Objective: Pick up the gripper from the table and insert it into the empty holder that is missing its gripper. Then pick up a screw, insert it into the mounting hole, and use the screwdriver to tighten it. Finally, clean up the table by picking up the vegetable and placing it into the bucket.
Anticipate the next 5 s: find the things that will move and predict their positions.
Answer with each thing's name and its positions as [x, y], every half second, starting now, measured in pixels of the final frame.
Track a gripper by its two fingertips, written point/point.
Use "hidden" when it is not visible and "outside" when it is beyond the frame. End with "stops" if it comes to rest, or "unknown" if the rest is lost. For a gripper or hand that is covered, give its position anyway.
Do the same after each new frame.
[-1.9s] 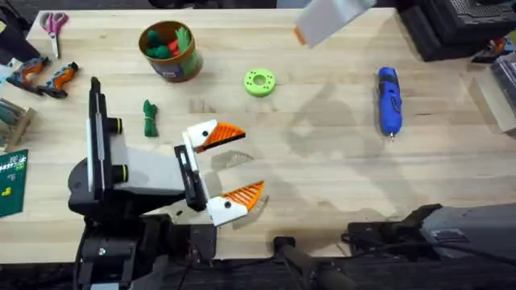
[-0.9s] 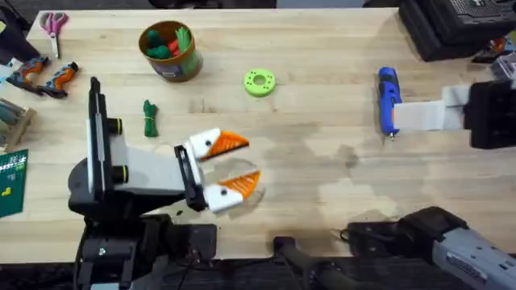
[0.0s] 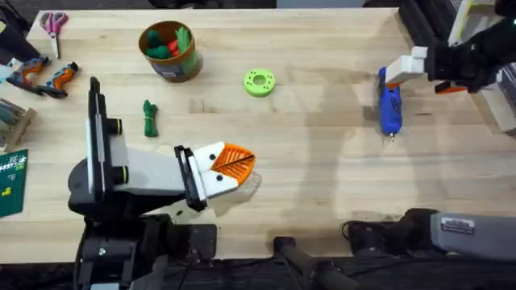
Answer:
blue electric screwdriver: [389, 102] [389, 102] [389, 102] [391, 103] [394, 104] [411, 78] [387, 46] [335, 24] [286, 33] [244, 44] [215, 58]
right gripper: [389, 86]/[437, 90] [379, 90]/[426, 93] [370, 94]/[414, 95] [369, 95]/[407, 96] [381, 92]/[406, 95] [399, 53]/[420, 54] outside outside outside [224, 25]/[240, 7] [192, 52]/[209, 26]

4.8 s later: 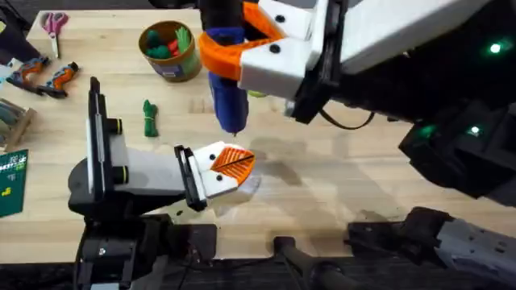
blue electric screwdriver: [225, 53] [201, 65] [177, 77] [176, 77] [174, 79] [175, 78] [184, 57] [227, 32] [292, 21] [315, 47] [312, 47]
right gripper: [201, 43]/[219, 19] [178, 65]/[194, 36] [156, 87]/[169, 54] [156, 89]/[169, 56] [155, 93]/[169, 59] [156, 92]/[169, 59] [163, 71]/[175, 38] [205, 41]/[217, 16] [273, 26]/[283, 12] [305, 56]/[306, 38] [297, 69]/[309, 29]

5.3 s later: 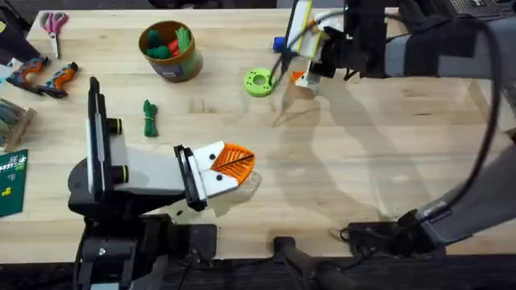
green toy vegetable bundle: [150, 118] [150, 118] [150, 118] [150, 118] [150, 118] [150, 118] [150, 118] [156, 110] [166, 96] [173, 80] [166, 57]
left gripper: [255, 154]/[256, 157] [255, 154]/[256, 157] [236, 122]/[260, 164] [188, 121]/[225, 128] [142, 123]/[191, 118] [124, 117]/[178, 112] [131, 118]/[181, 115] [143, 110]/[182, 108] [159, 95]/[182, 95] [170, 78]/[181, 79] [164, 53]/[174, 54]
right gripper: [293, 77]/[311, 24] [299, 52]/[318, 36] [354, 77]/[395, 79] [382, 77]/[433, 89] [385, 75]/[434, 85] stops

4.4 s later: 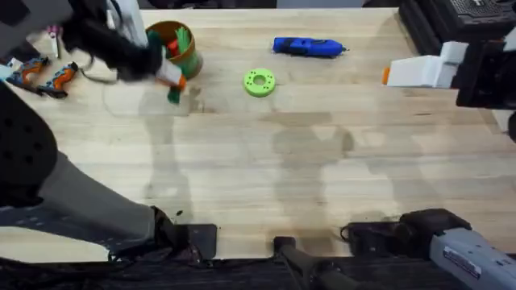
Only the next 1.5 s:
green toy vegetable bundle: [174, 85] [167, 61] [160, 38] [167, 41]
left gripper: [171, 83]/[182, 84] [165, 58]/[176, 59] [159, 33]/[169, 34] [147, 34]/[177, 30]

